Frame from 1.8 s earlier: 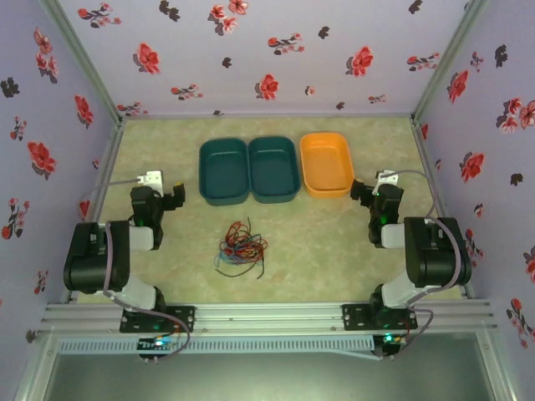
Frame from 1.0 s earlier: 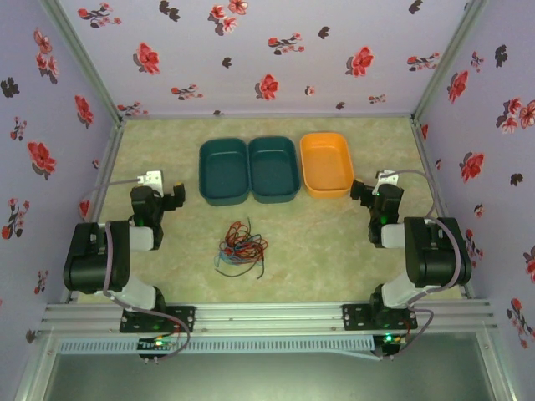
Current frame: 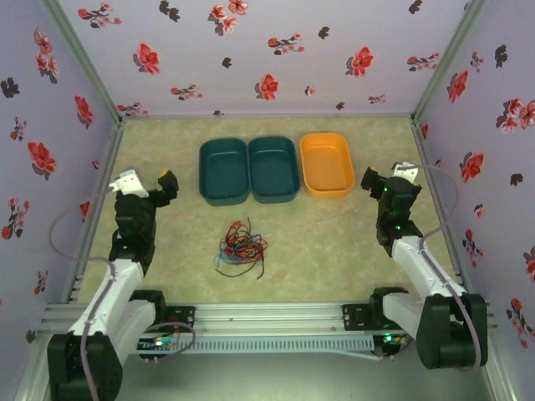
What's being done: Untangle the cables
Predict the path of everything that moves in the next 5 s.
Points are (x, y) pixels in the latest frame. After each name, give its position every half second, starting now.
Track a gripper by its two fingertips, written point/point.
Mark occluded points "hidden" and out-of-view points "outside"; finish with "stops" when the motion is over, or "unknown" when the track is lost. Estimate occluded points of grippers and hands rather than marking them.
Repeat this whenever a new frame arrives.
red cable: (242, 239) (242, 239) (242, 239) (258, 236) (278, 231) (278, 231) (278, 231) (278, 231) (288, 227) (294, 226) (296, 228)
red cable: (240, 243) (240, 243) (240, 243) (255, 240) (275, 235) (275, 235) (275, 235) (275, 235) (284, 231) (289, 230) (291, 232)
red cable: (248, 246) (248, 246) (248, 246) (263, 242) (283, 238) (283, 238) (283, 238) (283, 238) (291, 234) (298, 234) (301, 235)
black cable: (243, 251) (243, 251) (243, 251) (257, 247) (276, 241) (276, 241) (276, 241) (276, 241) (286, 235) (292, 234) (293, 234)
blue cable: (234, 254) (234, 254) (235, 254) (249, 248) (267, 241) (267, 241) (267, 241) (267, 241) (274, 235) (281, 233) (282, 234)
robot's left gripper: (136, 180)/(165, 170) (197, 207)/(225, 203) (213, 238)/(238, 237) (251, 234)/(260, 234) (263, 222)/(275, 222) (256, 222)/(271, 222) (254, 223)/(268, 225) (256, 223)/(267, 224) (259, 225)/(259, 225) (253, 226)/(256, 227) (267, 203)/(285, 207)
robot's right gripper: (376, 170)/(406, 181) (336, 187)/(368, 192) (302, 213)/(323, 213) (298, 225)/(314, 227) (301, 234)/(311, 235) (298, 236)/(307, 237) (297, 240)/(304, 241) (296, 238)/(301, 238) (306, 232)/(308, 232) (312, 231)/(317, 232) (317, 231)/(323, 231)

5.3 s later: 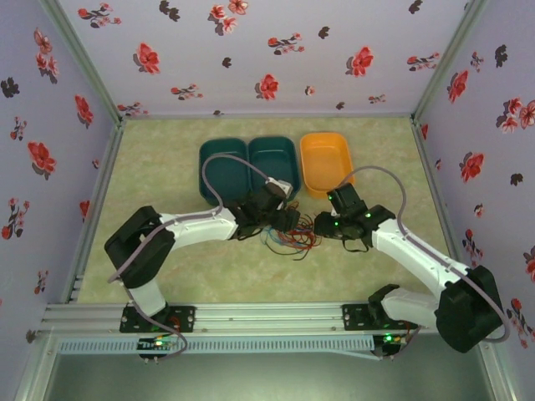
red cable: (297, 229) (297, 229) (297, 229) (297, 228) (303, 222) (310, 215) (316, 206) (315, 209) (318, 212) (323, 212) (326, 207)
red cable: (292, 233) (292, 233) (292, 233) (292, 233) (292, 232) (287, 232) (281, 231) (278, 232) (276, 235) stops
black cable: (293, 235) (293, 235) (293, 235) (294, 235) (298, 233) (302, 230) (305, 220) (313, 221) (322, 230) (326, 238) (325, 238)
blue cable: (282, 235) (282, 235) (282, 235) (282, 235) (282, 237) (278, 241) (273, 245) (269, 246) stops
robot's left gripper: (275, 207)/(294, 215) (277, 206)/(294, 213) (278, 205)/(294, 211) (285, 208)/(288, 210) (274, 218)/(275, 218) (263, 224)/(264, 224) (253, 230)/(253, 230) (242, 227)/(253, 230) (261, 194)/(284, 208) (318, 199)/(333, 220) (324, 216)/(329, 224)
robot's right gripper: (319, 227)/(329, 228) (315, 216)/(329, 219) (312, 211)/(325, 213) (322, 209)/(323, 210) (339, 191)/(340, 191) (356, 164)/(357, 164) (368, 136)/(369, 136) (355, 143)/(356, 143) (347, 156)/(348, 156) (347, 156)/(348, 156) (355, 139)/(356, 139)

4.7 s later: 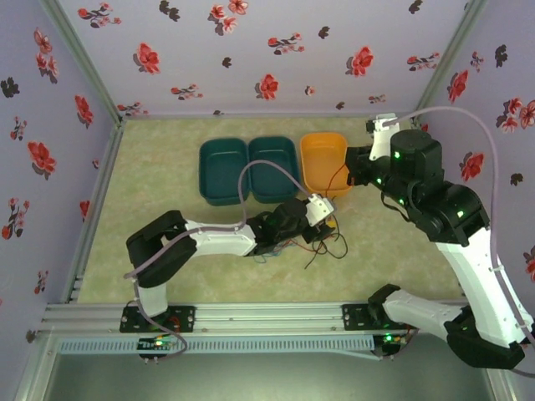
red cable: (324, 211) (327, 205) (329, 203) (334, 195) (338, 188) (338, 188) (339, 186) (343, 181) (358, 169) stops
robot's left gripper: (323, 206)/(333, 221) (315, 227)/(319, 231) (300, 231)/(306, 240) (292, 236)/(302, 248) (289, 233)/(302, 249) (288, 197)/(302, 222) (302, 199)/(307, 220) (306, 223)/(306, 223) (298, 235)/(298, 235) (296, 238)/(296, 238) (295, 239)/(295, 239)
robot's right gripper: (348, 149)/(349, 149) (364, 137)/(365, 136) (378, 130)/(379, 130) (387, 109)/(388, 109) (387, 92)/(388, 91) (387, 92)/(388, 92) (387, 93)/(388, 92) (395, 84)/(396, 83) (448, 56)/(449, 56) (438, 40)/(439, 40) (418, 21)/(419, 21)

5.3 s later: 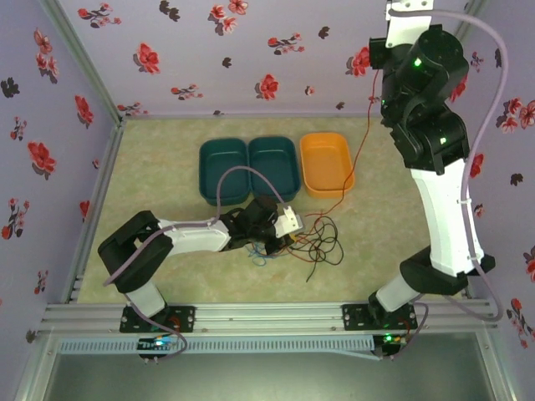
red cable: (354, 165) (374, 125) (375, 149) (341, 129) (339, 142) (338, 156) (338, 166) (337, 169) (332, 170) (330, 171) (328, 173)
robot's left gripper: (295, 239)/(295, 239) (291, 244)/(291, 244) (291, 221)/(301, 247) (283, 194)/(299, 223) (266, 181)/(290, 205) (258, 179)/(285, 197) (256, 182)/(284, 197) (257, 185)/(285, 198) (256, 185)/(284, 197) stops
robot's right gripper: (405, 12)/(407, 12) outside outside (383, 6)/(384, 6) (359, 49)/(360, 49) (363, 68)/(364, 68) (343, 109)/(344, 109) (332, 133)/(333, 133) (312, 132)/(313, 132) (310, 130)/(310, 130) (325, 145)/(326, 145)

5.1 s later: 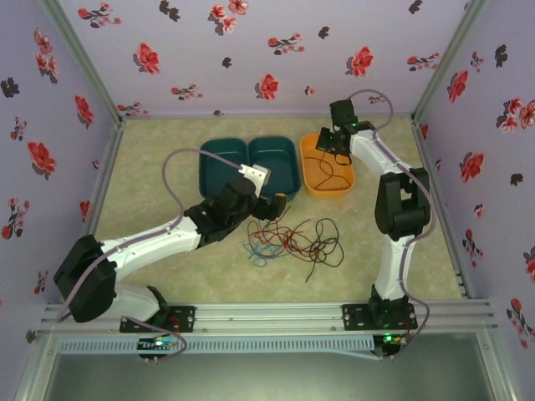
robot's right gripper: (326, 146)/(326, 146) (325, 152)/(326, 153) (321, 156)/(322, 157) (319, 154)/(328, 156) (319, 148)/(334, 150) (332, 150)/(348, 153) (338, 179)/(353, 182) (326, 188)/(341, 193) (323, 166)/(328, 168) (319, 154)/(319, 154) (319, 165)/(319, 165)

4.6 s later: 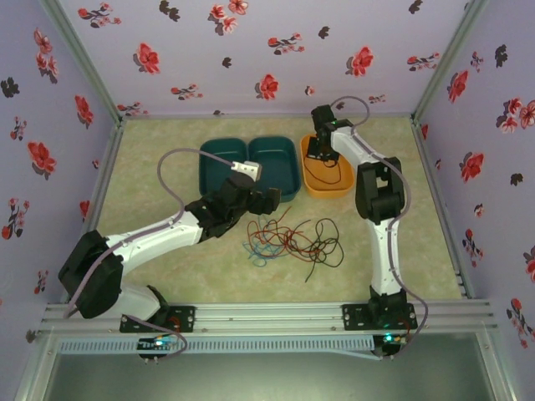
red cable: (271, 238) (271, 238) (271, 238) (271, 238) (271, 238) (271, 238) (271, 238) (269, 229) (271, 219) (276, 209) (280, 193)
blue cable: (264, 250) (264, 250) (264, 250) (264, 250) (264, 250) (264, 250) (264, 250) (265, 245) (266, 241) stops
robot's left gripper: (245, 184)/(274, 191) (245, 185)/(274, 191) (244, 184)/(273, 190) (243, 184)/(272, 190) (234, 189)/(263, 191) (189, 222)/(214, 208) (179, 227)/(201, 210) (189, 221)/(212, 206) (232, 203)/(255, 199) (247, 202)/(268, 200) (248, 199)/(268, 198)
robot's right gripper: (319, 157)/(320, 157) (319, 168)/(319, 168) (320, 163)/(329, 164) (326, 161)/(339, 162) (322, 174)/(335, 175) (277, 211)/(290, 208) (254, 229)/(263, 225) (255, 213)/(256, 213) (266, 195)/(267, 195) (271, 190)/(272, 190) (281, 174)/(282, 174)

